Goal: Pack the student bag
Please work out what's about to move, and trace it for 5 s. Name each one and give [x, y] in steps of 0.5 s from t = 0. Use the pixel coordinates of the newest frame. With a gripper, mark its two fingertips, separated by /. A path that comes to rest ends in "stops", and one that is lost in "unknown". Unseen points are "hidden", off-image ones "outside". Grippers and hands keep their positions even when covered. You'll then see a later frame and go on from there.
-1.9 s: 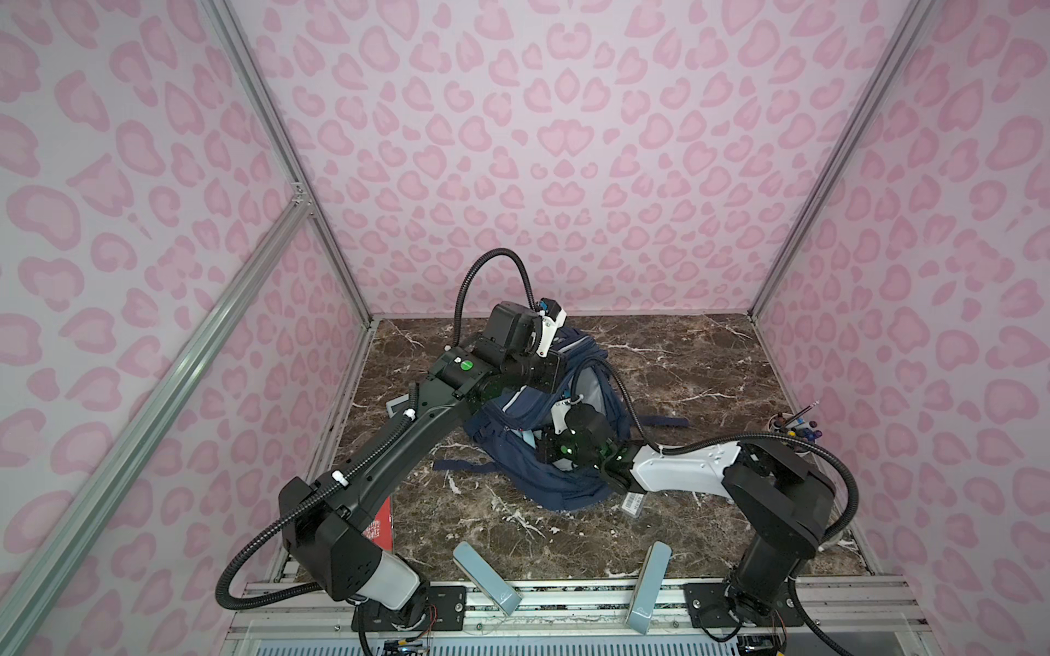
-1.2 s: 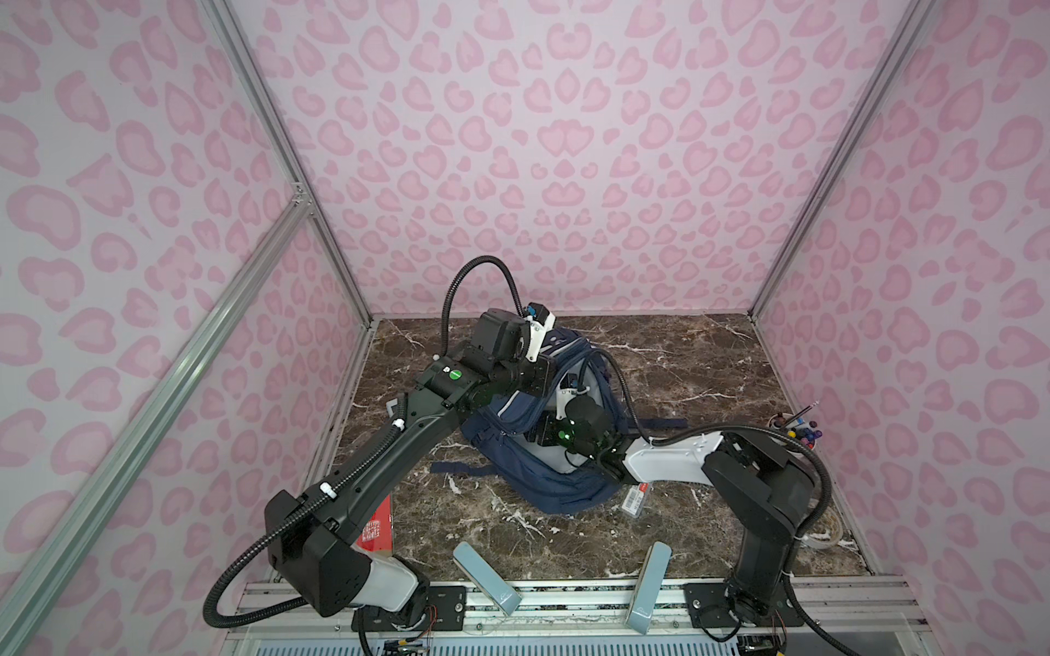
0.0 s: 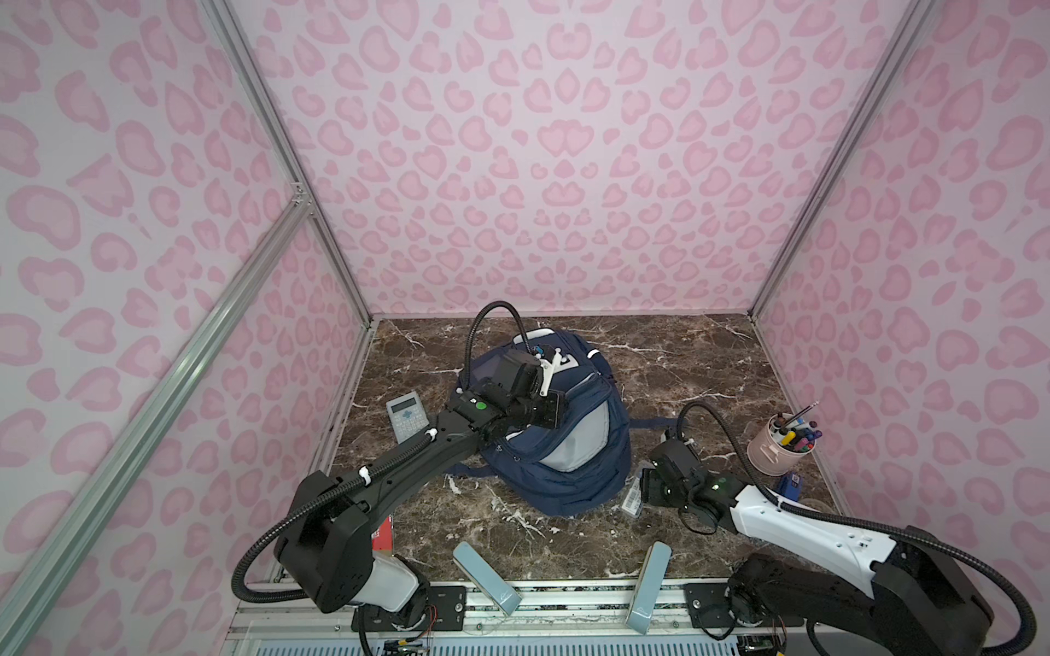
flat red packet: [374, 525] [374, 525] [374, 525] [374, 525] [374, 525] [374, 525] [374, 525] [374, 525] [374, 525] [374, 525] [404, 520]
robot's left gripper: [566, 404]/[567, 405] [568, 407]/[569, 407] [564, 393]/[565, 393] [556, 379]/[558, 379] [559, 385]/[561, 385] [559, 388]/[561, 388] [536, 393]/[562, 395] [407, 465]/[439, 437] [367, 522]/[382, 477] [365, 511]/[378, 471] [406, 495]/[414, 463]
robot's right gripper: [638, 483]/[665, 486] [624, 484]/[649, 484] [633, 470]/[647, 470] [553, 425]/[567, 426] [544, 437]/[562, 437] [540, 443]/[551, 442] [559, 467]/[590, 462] [554, 476]/[591, 463] [519, 489]/[551, 468] [484, 492]/[513, 469] [458, 495]/[483, 475]

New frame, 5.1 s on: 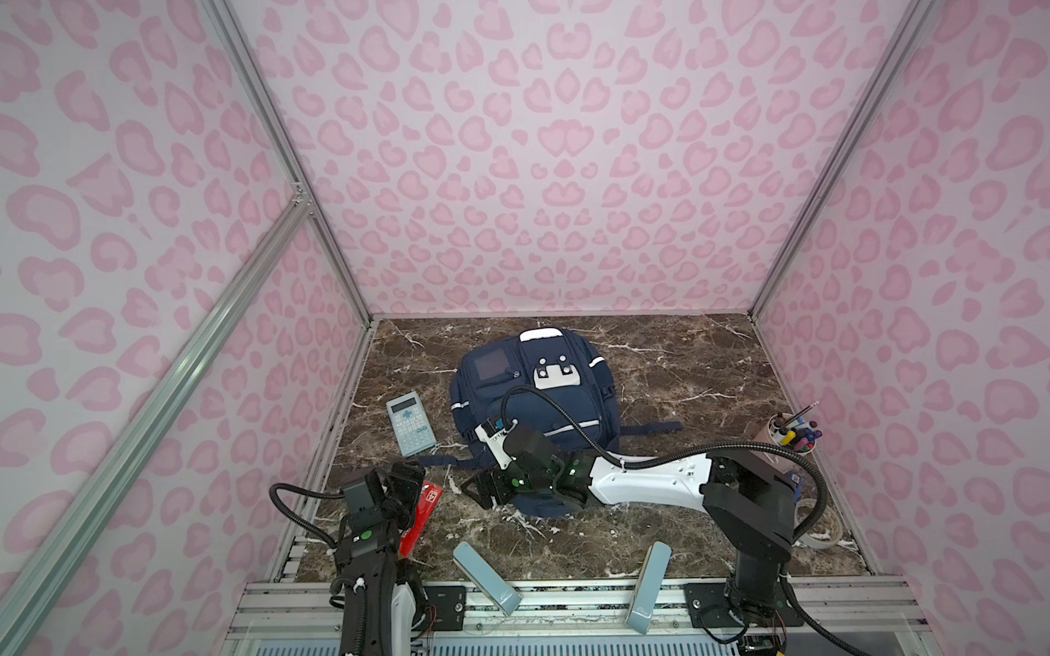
flat red packet: [412, 518] [412, 518] [412, 518] [413, 517] [431, 511] [431, 509] [432, 506] [444, 491] [461, 469] [566, 424] [664, 430]
robot's left gripper: [412, 495]/[419, 463] [400, 501]/[413, 467] [398, 493]/[410, 462] [402, 485]/[410, 464] [419, 486]/[424, 467] [408, 497]/[418, 474] [410, 490]/[417, 477] [418, 488]/[423, 478] [416, 460]/[429, 444] [514, 411]/[540, 417] [565, 429]/[592, 453]
robot's right gripper: [462, 490]/[488, 471] [443, 507]/[468, 491] [426, 512]/[449, 503] [413, 500]/[430, 499] [429, 471]/[448, 468] [449, 483]/[474, 475] [431, 491]/[453, 487] [438, 490]/[441, 490] [447, 453]/[448, 452] [577, 400]/[579, 400] [683, 409]/[684, 410]

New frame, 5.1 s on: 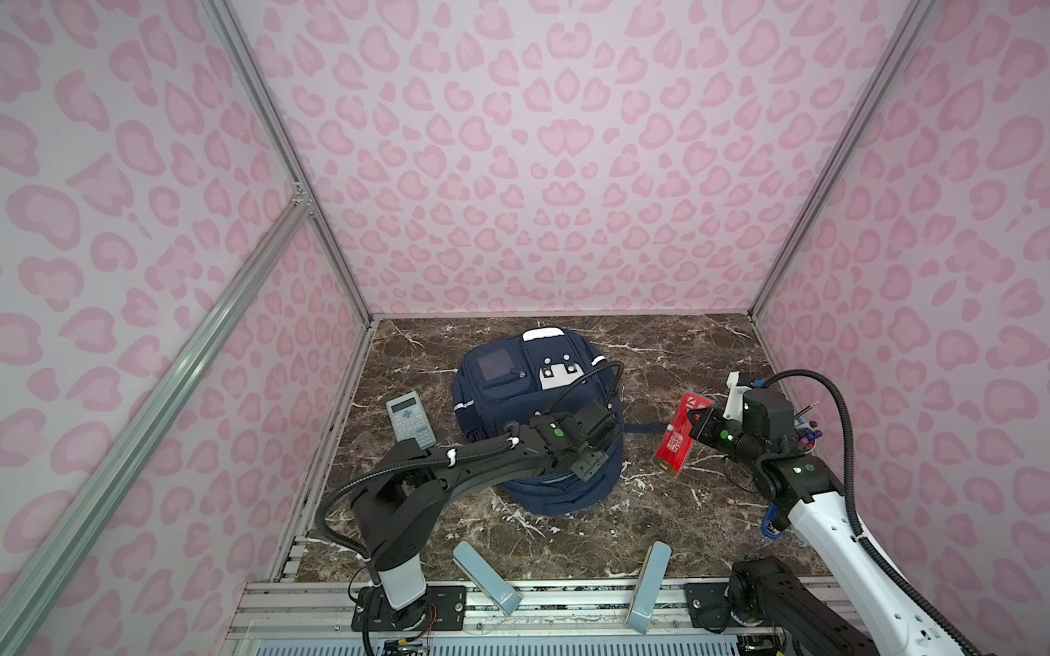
navy blue backpack: [538, 417] [538, 415] [543, 421] [543, 420] [538, 411] [538, 407] [538, 407] [537, 405] [537, 403] [545, 403] [558, 407]
flat red packet: [684, 431] [641, 443] hidden [574, 440] hidden hidden hidden hidden hidden hidden hidden
robot's left gripper: [567, 432]/[593, 457] [581, 403]/[582, 404] [579, 393]/[580, 394] [585, 396]/[586, 396] [581, 398]/[602, 401] [503, 435]/[537, 424] [493, 442]/[511, 429] [506, 424]/[507, 424] [510, 423]/[512, 423] [513, 426]/[514, 426] [508, 404]/[519, 398]
robot's right gripper: [685, 412]/[686, 412] [648, 422]/[649, 423] [571, 396]/[571, 397] [592, 397]/[606, 409] [597, 458]/[616, 462] [525, 483]/[559, 475] [505, 469]/[524, 465] [506, 453]/[514, 451] [537, 459]/[537, 459] [602, 452]/[603, 452] [582, 476]/[583, 476]

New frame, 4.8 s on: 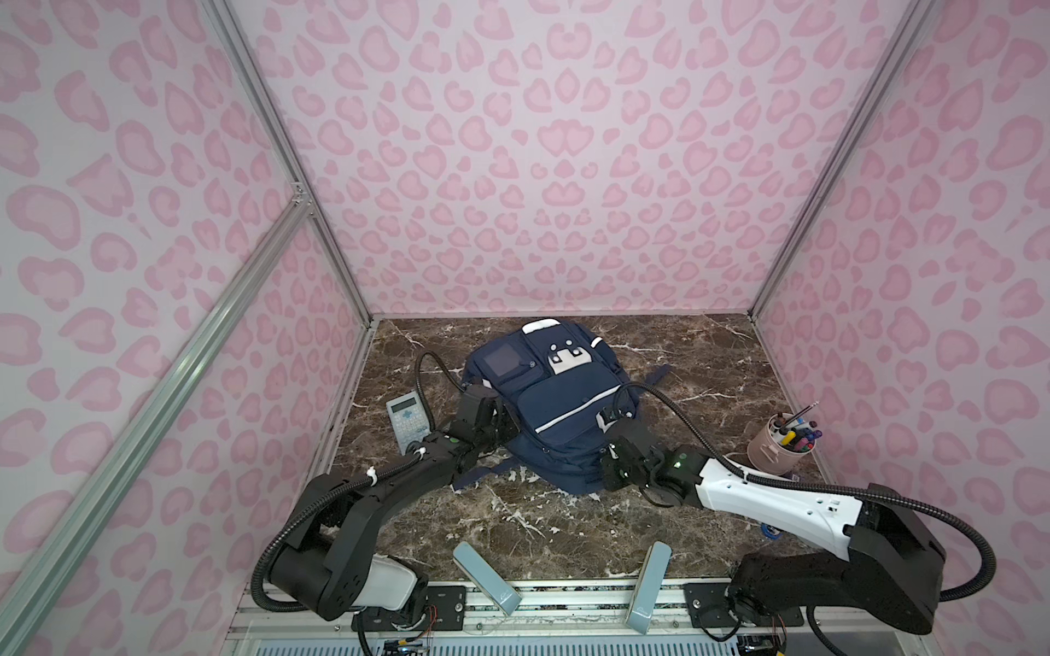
navy blue backpack: [551, 403] [568, 413] [568, 413] [558, 413] [563, 408] [563, 410] [561, 413] [564, 417] [576, 417] stops
robot's left gripper: [518, 417]/[519, 416] [494, 441]/[512, 430] [537, 452]/[542, 448] [521, 441]/[522, 441] [497, 417]/[505, 412] [515, 460]/[534, 447] [531, 447]/[532, 446] [528, 446]/[530, 445] [525, 442]/[531, 441] [518, 438]/[524, 437] [503, 423]/[514, 421]
robot's right gripper: [600, 463]/[601, 462] [560, 473]/[561, 473] [550, 479]/[551, 479] [609, 461]/[610, 461] [584, 471]/[584, 471] [543, 476]/[544, 476] [579, 469]/[580, 469] [608, 457]/[608, 457] [600, 453]/[627, 445] [572, 434]/[584, 429] [566, 445]/[582, 433]

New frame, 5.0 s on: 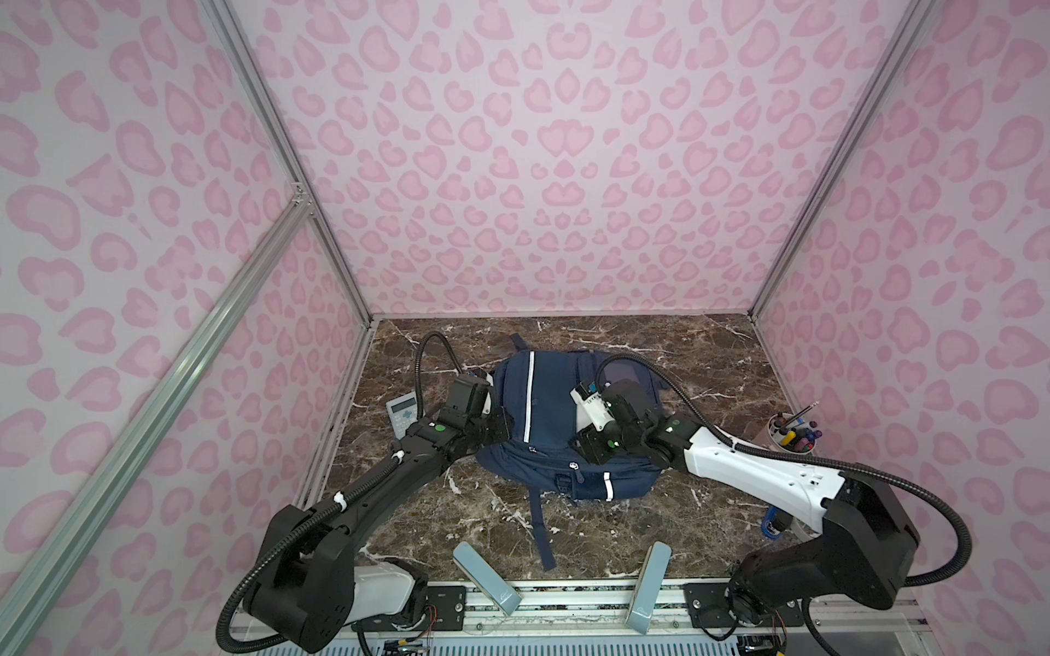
robot's left gripper: [503, 423]/[514, 421] [489, 436]/[511, 431] [500, 446]/[515, 442] [503, 444]/[517, 441] [509, 447]/[526, 445] [532, 436]/[550, 437] [523, 434]/[524, 434] [505, 431]/[507, 431] [549, 461]/[551, 461] [537, 456]/[539, 456] [489, 421]/[491, 420]
robot's right gripper: [566, 445]/[582, 433] [553, 449]/[561, 426] [547, 450]/[549, 439] [547, 448]/[550, 432] [549, 439]/[549, 437] [551, 436]/[551, 435] [550, 435]/[550, 434] [551, 434]/[551, 434] [569, 466]/[579, 441] [550, 450]/[550, 448] [564, 451]/[565, 449]

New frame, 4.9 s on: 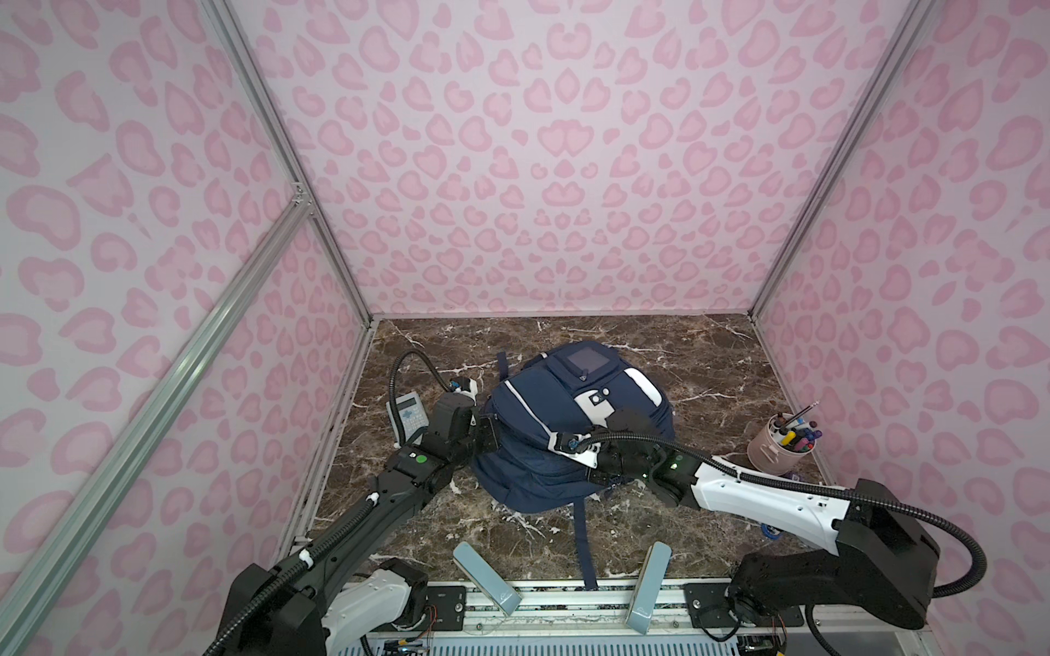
robot's left gripper: [491, 422]/[493, 422] [506, 447]/[508, 447] [529, 458]/[531, 458] [505, 433]/[507, 432] [512, 444]/[514, 444] [524, 436]/[526, 436] [478, 422]/[510, 420] [399, 424]/[433, 401] [405, 405]/[442, 385] [393, 427]/[428, 408] [398, 432]/[425, 418]
robot's right gripper: [561, 452]/[562, 450] [579, 450]/[593, 419] [540, 452]/[545, 436] [563, 451]/[564, 450] [581, 433]/[581, 432] [595, 441]/[595, 440] [592, 449]/[600, 430] [558, 426]/[590, 400] [594, 432]/[633, 420] [629, 423]/[666, 426] [618, 389]/[649, 393]

